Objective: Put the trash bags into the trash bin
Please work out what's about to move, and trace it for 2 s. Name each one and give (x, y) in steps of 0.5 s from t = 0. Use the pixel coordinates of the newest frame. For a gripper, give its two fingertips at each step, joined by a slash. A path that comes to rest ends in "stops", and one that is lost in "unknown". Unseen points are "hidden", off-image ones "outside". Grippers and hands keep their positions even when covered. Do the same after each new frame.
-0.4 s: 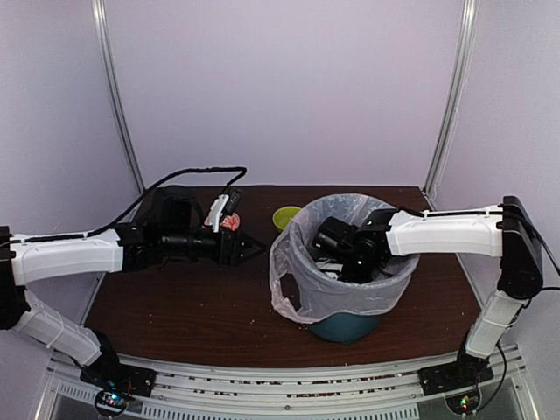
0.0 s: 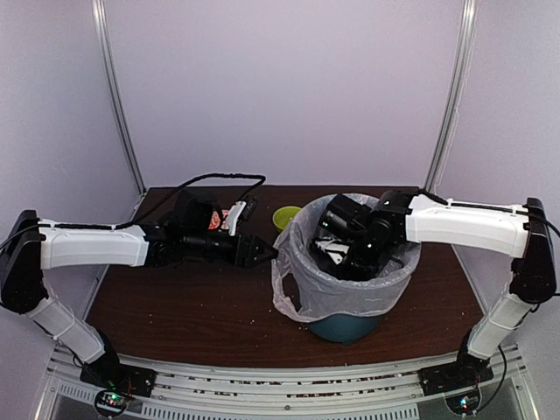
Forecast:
robot's left gripper: (263, 250)/(277, 254) (261, 257)/(274, 261) (230, 207)/(253, 216) (191, 153)/(226, 160) (158, 133)/(195, 138)
robot's right gripper: (335, 295)/(336, 294) (334, 260)/(338, 258) (353, 200)/(363, 199) (384, 150)/(411, 155) (431, 109)/(467, 129)

